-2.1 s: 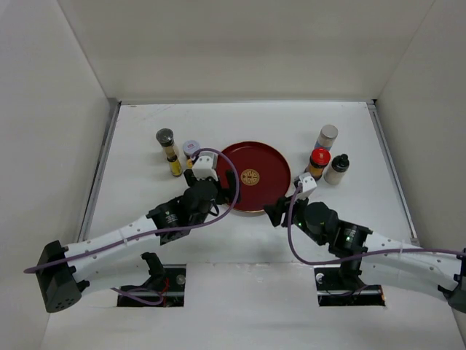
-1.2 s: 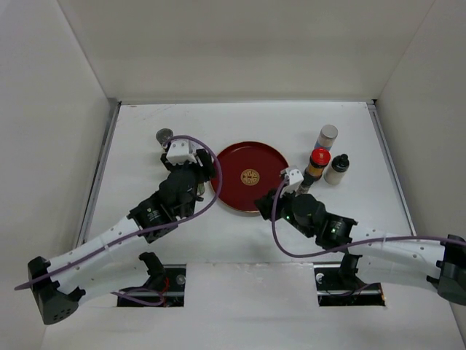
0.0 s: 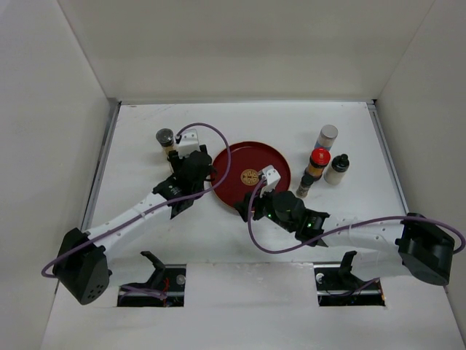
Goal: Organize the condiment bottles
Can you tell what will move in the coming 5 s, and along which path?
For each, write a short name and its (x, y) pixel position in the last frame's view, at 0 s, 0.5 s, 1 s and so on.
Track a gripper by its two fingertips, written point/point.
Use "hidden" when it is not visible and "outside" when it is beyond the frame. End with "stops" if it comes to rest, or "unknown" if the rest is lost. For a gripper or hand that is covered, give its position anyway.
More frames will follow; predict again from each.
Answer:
green-label sauce bottle with yellow cap: hidden hidden (212, 164) (237, 146) (244, 141) stops
robot's left gripper: (184, 162)/(200, 159) (186, 163)/(195, 161) (198, 140)/(208, 139) (229, 129)/(239, 129) (239, 125)/(248, 125) (226, 123)/(253, 122) (202, 159)/(226, 157) (207, 183)/(229, 183) (215, 182)/(237, 183) (209, 178)/(230, 177) (203, 177)/(224, 175)
robot's right gripper: (233, 203)/(247, 195) (234, 202)/(248, 194) (245, 194)/(258, 188) (257, 185)/(270, 181) (258, 184)/(271, 180) (264, 181)/(278, 178) (297, 178)/(319, 183) (298, 180)/(321, 185) (301, 178)/(313, 180) (289, 161)/(301, 163) (262, 141)/(273, 142)

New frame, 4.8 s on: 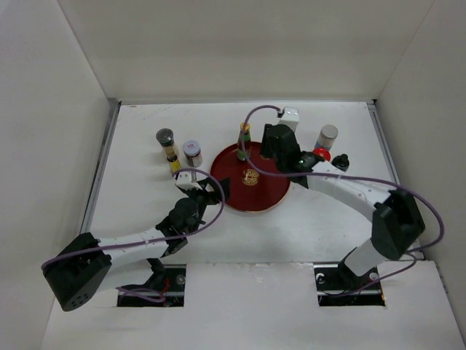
red-lidded sauce jar: (317, 163) (317, 163) (317, 163) hidden (317, 163) (316, 163) (309, 162) (282, 159) (275, 158) stops
robot's right gripper: (265, 141)/(277, 142) (264, 140)/(275, 141) (259, 141)/(276, 142) (307, 134)/(330, 140) (310, 148)/(334, 154) (309, 155)/(327, 160) (307, 155)/(326, 158) (268, 151)/(287, 150) (266, 151)/(286, 150) (313, 122)/(337, 130) (320, 129)/(342, 137)

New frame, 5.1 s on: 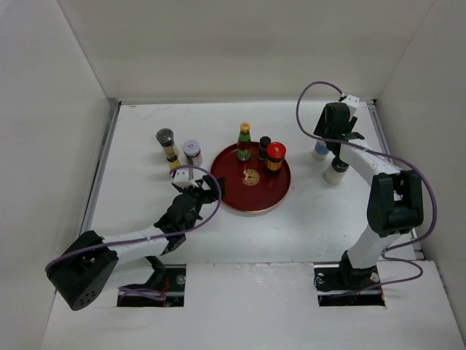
tall blue-label jar with silver lid: (325, 141) (321, 128) (277, 138) (253, 160) (250, 163) stops
white shaker with black cap: (336, 169) (336, 169) hidden (336, 169) (336, 169) (336, 169) (335, 169) (308, 168) (288, 174) (271, 183) (271, 183)
robot's left gripper: (202, 179)/(223, 177) (202, 179)/(223, 177) (194, 180)/(215, 177) (192, 181)/(212, 177) (193, 181)/(214, 178) (194, 182)/(215, 179) (195, 183)/(215, 179) (195, 183)/(216, 180) (195, 183)/(216, 180) (187, 175)/(211, 168) (176, 142)/(198, 132)
robot's right gripper: (323, 129)/(339, 134) (319, 116)/(337, 120) (250, 138)/(267, 134) (239, 149)/(255, 145) (238, 144)/(259, 140) (322, 127)/(346, 136) (331, 158)/(350, 167) (314, 157)/(331, 162) (271, 169)/(288, 169) (259, 173)/(283, 170) (275, 157)/(281, 157)

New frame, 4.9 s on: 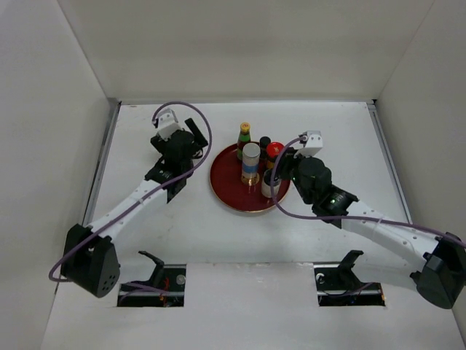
robot's left gripper: (175, 143)/(197, 132) (174, 147)/(192, 140) (161, 154)/(175, 147) (165, 154)/(172, 150) (176, 151)/(184, 148) (218, 144)/(226, 143) (222, 143)/(235, 142) (196, 141)/(219, 135) (180, 152)/(202, 146) (185, 150)/(200, 146) (191, 156)/(208, 153)
robot's right gripper: (275, 156)/(282, 155) (269, 165)/(285, 164) (270, 164)/(288, 163) (269, 165)/(287, 164) (270, 165)/(288, 164) (283, 158)/(302, 161) stops

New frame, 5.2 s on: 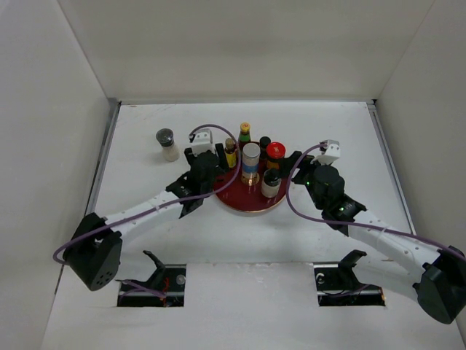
salt grinder with dark clear cap: (167, 144) (167, 144) (167, 144) hidden hidden hidden (206, 167) (244, 182) stops
robot's left gripper: (205, 157)/(222, 155) (213, 166)/(230, 165) (204, 154)/(227, 151) (160, 138)/(183, 125) (155, 143)/(174, 133) (160, 149)/(175, 142) (192, 146)/(211, 143) (238, 168)/(256, 171) (237, 170)/(260, 174) (201, 150)/(231, 149) (162, 172)/(184, 158)
robot's right gripper: (280, 158)/(302, 161) (280, 159)/(302, 162) (280, 159)/(302, 162) (279, 159)/(302, 162) (278, 160)/(300, 162) (278, 160)/(300, 162) (280, 159)/(300, 162) (299, 157)/(310, 160) (296, 155)/(313, 161) (296, 155)/(315, 162) (318, 156)/(322, 158)

